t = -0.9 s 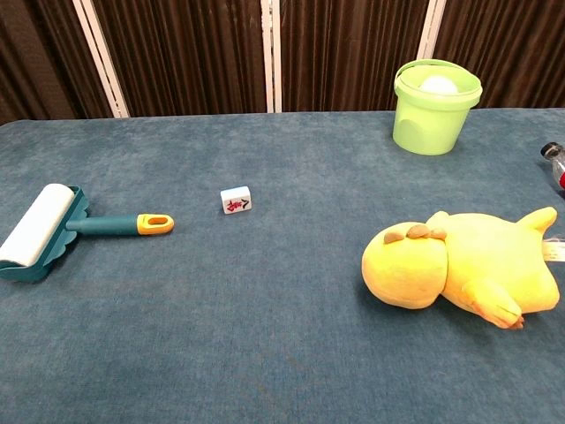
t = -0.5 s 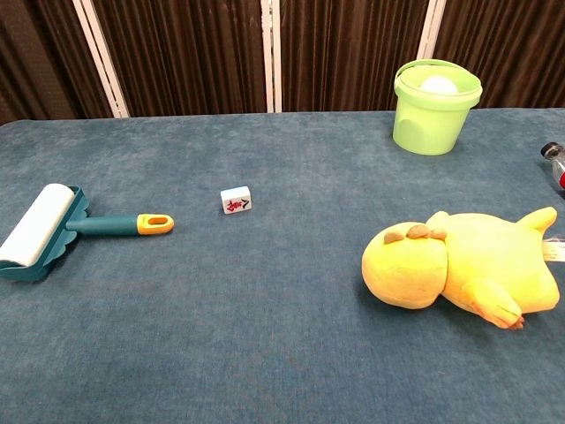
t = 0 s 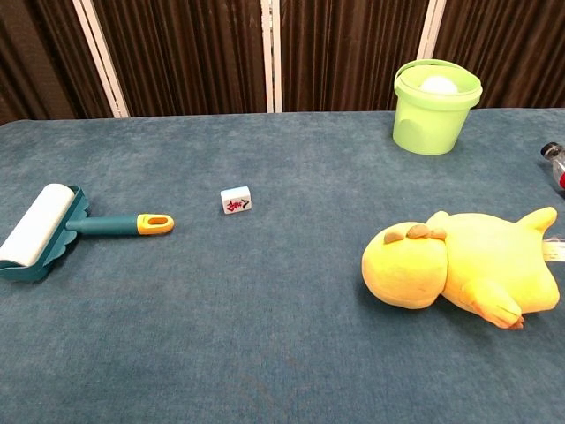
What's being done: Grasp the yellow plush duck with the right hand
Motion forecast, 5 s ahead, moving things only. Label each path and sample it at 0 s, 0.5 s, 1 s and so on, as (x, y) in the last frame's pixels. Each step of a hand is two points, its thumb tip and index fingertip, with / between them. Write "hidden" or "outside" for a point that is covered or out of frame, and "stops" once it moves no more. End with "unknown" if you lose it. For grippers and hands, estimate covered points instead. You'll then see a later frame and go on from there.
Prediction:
yellow plush duck: (462, 263) (462, 263) (462, 263) (462, 263) (462, 263) (468, 255) (468, 258) (469, 263) (472, 265) (477, 254) (476, 257)
right robot hand: outside outside (563, 217)/(524, 170) (486, 239)/(427, 190) (448, 256)/(392, 208) (474, 250)/(419, 203) (475, 256)/(420, 210) (458, 261)/(401, 213) (452, 261)/(393, 213) (482, 248)/(426, 204) (477, 256)/(422, 209)

